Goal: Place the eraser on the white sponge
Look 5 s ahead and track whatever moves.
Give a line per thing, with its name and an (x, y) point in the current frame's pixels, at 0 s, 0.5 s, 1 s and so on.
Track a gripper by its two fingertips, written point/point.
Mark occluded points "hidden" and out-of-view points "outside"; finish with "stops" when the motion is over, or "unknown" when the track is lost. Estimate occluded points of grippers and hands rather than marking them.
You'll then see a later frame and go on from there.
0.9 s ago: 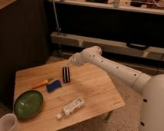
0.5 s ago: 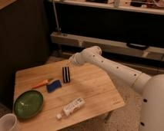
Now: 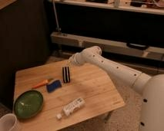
robot's right gripper: (68, 64)/(67, 63) (68, 64)/(67, 64) (68, 64)/(67, 63) (69, 58)/(66, 57) (71, 62)/(62, 60) (74, 64)/(59, 63) (74, 66)/(59, 66) (72, 69)/(58, 69) (71, 72)/(60, 72) (67, 72)/(65, 72) (63, 70)/(62, 70)

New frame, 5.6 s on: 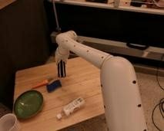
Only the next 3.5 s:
black and white striped eraser: (61, 69) (60, 74) (59, 81) (58, 82) (58, 83) (57, 84) (57, 84) (55, 85)
robot's right gripper: (59, 64)/(58, 64) (56, 70)/(55, 71) (54, 75)/(53, 75) (52, 77)/(51, 77) (53, 78)/(52, 78) (54, 79)/(50, 80) (57, 77)/(44, 82) (58, 76)/(43, 82)

